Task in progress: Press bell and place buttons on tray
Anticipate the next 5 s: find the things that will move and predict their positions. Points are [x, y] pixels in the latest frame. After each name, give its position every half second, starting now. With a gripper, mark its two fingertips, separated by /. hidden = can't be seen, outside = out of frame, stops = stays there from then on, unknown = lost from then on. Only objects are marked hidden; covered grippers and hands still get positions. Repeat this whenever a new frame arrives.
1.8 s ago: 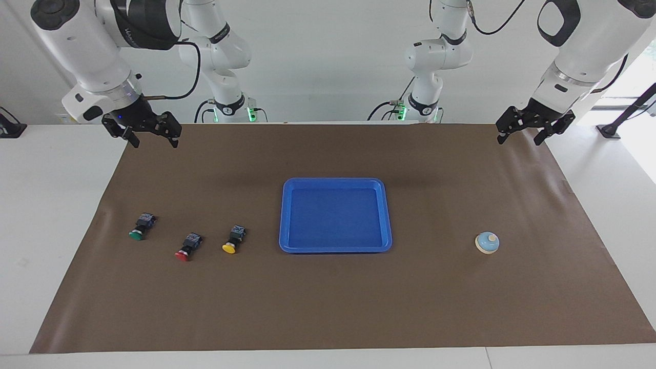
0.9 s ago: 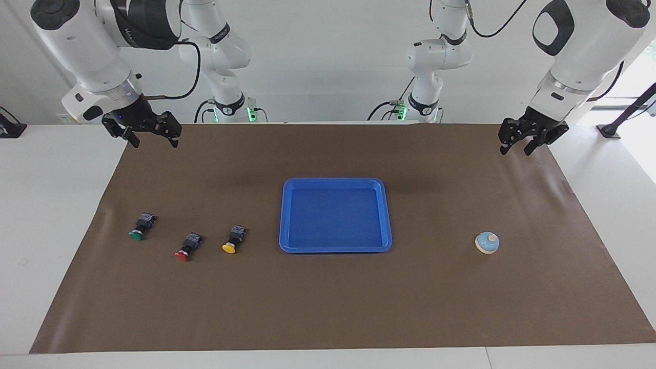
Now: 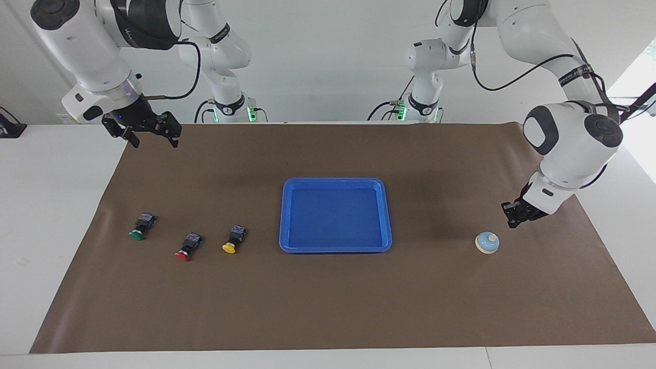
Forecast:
robot's left gripper: [513, 227]/[513, 227] [507, 237]/[507, 237] [498, 240]/[498, 240] [497, 236]/[497, 236] [508, 193]/[517, 193] [504, 140]/[538, 139] [505, 133]/[539, 133] [495, 136]/[530, 136] stops
robot's right gripper: [138, 144]/[174, 144] [138, 144]/[174, 144] [138, 144]/[174, 144] [138, 144]/[174, 144] [138, 144]/[174, 144] [138, 144]/[174, 144] [136, 144]/[173, 144] [137, 142]/[173, 142] [136, 146]/[173, 147] [149, 173]/[183, 175] [187, 211]/[218, 215]

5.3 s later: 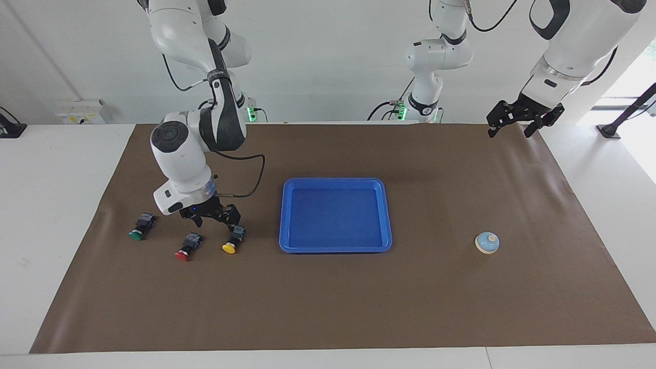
yellow push button: [235, 239] [235, 239] [235, 239] [234, 238] [238, 233] [291, 216] [311, 217] [307, 220] stops
robot's right gripper: [200, 224]/[230, 228] [219, 238]/[248, 241] [220, 237]/[248, 240] [229, 239]/[241, 240] [230, 233]/[242, 234] [294, 209]/[307, 210] [308, 219]/[320, 220] [303, 221]/[314, 222] [289, 213]/[315, 219] [217, 215]/[246, 224] [165, 232]/[194, 240]

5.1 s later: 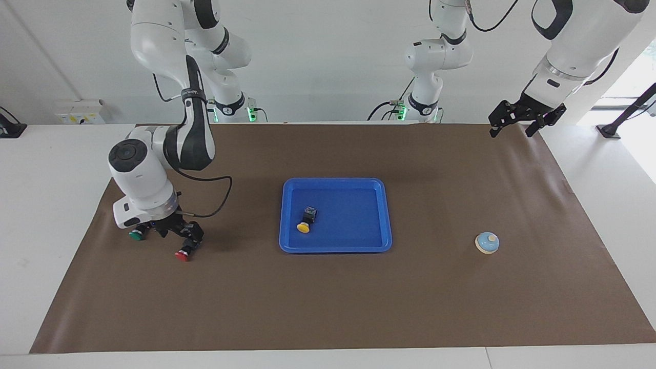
red push button: [189, 246] [189, 246] [189, 247] [190, 245] [228, 234] [302, 213] [338, 206] [340, 208] stops
robot's right gripper: [166, 236]/[195, 244] [174, 249]/[202, 256] [183, 250]/[202, 256] [185, 250]/[197, 253] [209, 237]/[223, 239] [304, 213]/[317, 215] [332, 212]/[345, 213] [330, 215]/[342, 216] [335, 208]/[347, 209] [322, 205]/[349, 209] [254, 203]/[284, 212]

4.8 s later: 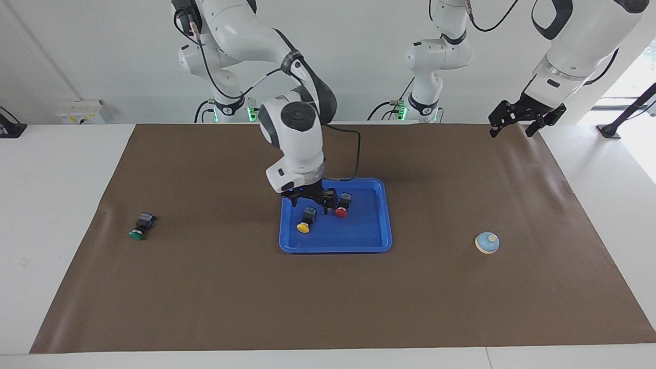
green push button: [141, 227] [141, 227] [141, 227] [141, 227] [141, 227] [141, 227] [145, 227] [154, 227] [227, 223] [332, 203] [351, 200]
robot's right gripper: [286, 205]/[316, 213] [188, 211]/[219, 220] [125, 217]/[157, 222] [121, 229]/[150, 234] [128, 232]/[156, 237] [132, 229]/[158, 233] [141, 230]/[152, 232] [144, 230]/[156, 231] [220, 226]/[233, 229] [324, 205]/[337, 207] [355, 200]/[368, 202]

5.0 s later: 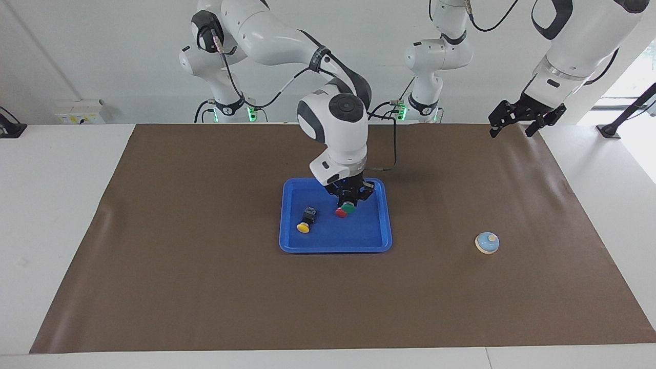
green push button: [350, 200] [365, 198] [369, 198] stops
robot's left gripper: [495, 134]/[528, 133] [495, 134]/[528, 133] [495, 134]/[528, 133] [495, 134]/[528, 133] [495, 134]/[528, 133] [495, 134]/[528, 133] [495, 134]/[528, 133] [495, 134]/[528, 133] [495, 134]/[528, 133] [495, 134]/[528, 133] [499, 146]/[520, 145]
robot's right gripper: [355, 200]/[367, 202] [359, 202]/[371, 204] [363, 200]/[375, 201] [359, 199]/[381, 201] [343, 195]/[371, 202] [286, 202]/[316, 212] [209, 210]/[242, 215] [162, 193]/[198, 193] [145, 148]/[181, 149] [136, 139]/[173, 139] [137, 142]/[174, 142]

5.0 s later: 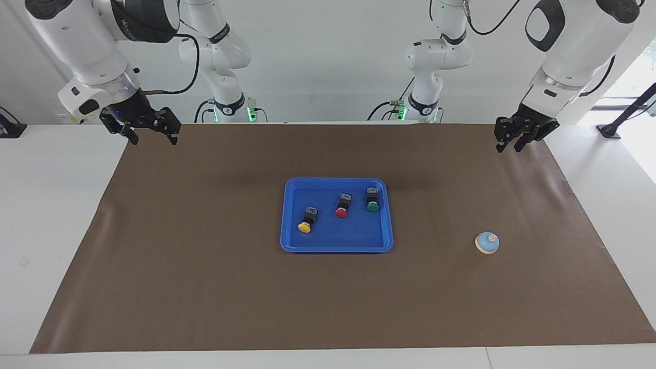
robot's left gripper: [500, 148]/[519, 147] [498, 203]/[498, 203] [493, 226]/[493, 226] [495, 233]/[496, 233] [499, 236]/[500, 236] [495, 238]/[496, 238] [497, 238]/[497, 238] [505, 200]/[522, 199] [508, 146]/[542, 143] [509, 131]/[543, 128] [502, 131]/[536, 128]

